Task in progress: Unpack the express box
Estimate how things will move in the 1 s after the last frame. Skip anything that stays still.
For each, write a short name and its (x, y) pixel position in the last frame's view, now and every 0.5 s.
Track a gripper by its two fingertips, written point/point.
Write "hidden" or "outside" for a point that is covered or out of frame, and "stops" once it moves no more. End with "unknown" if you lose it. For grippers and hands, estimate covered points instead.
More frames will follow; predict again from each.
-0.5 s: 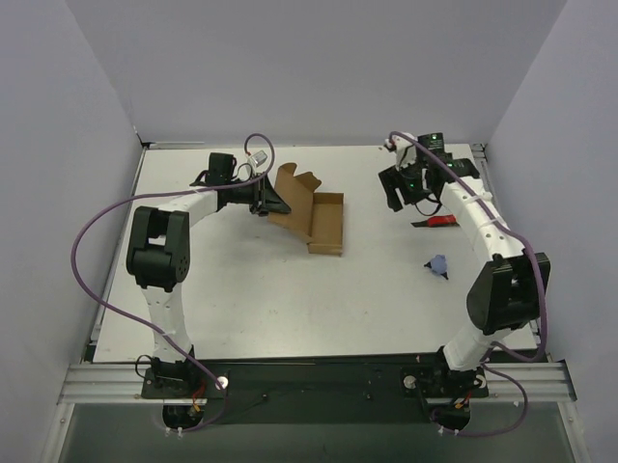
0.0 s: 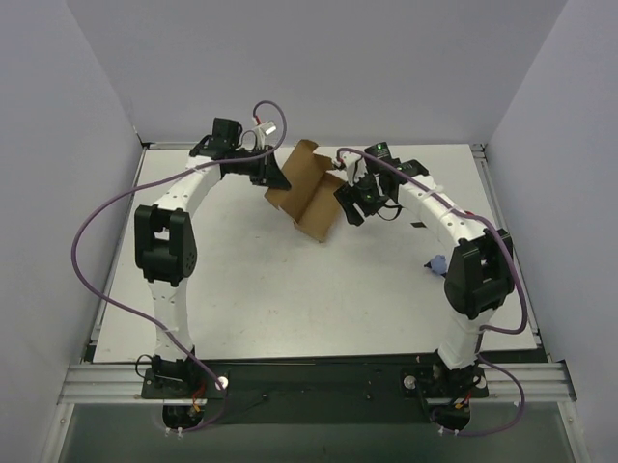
robot's left gripper: (290, 187)/(291, 187) (290, 187)/(298, 193) (267, 159)/(287, 168)
robot's right gripper: (349, 221)/(363, 209) (361, 219)/(377, 207) (387, 191)/(417, 184)

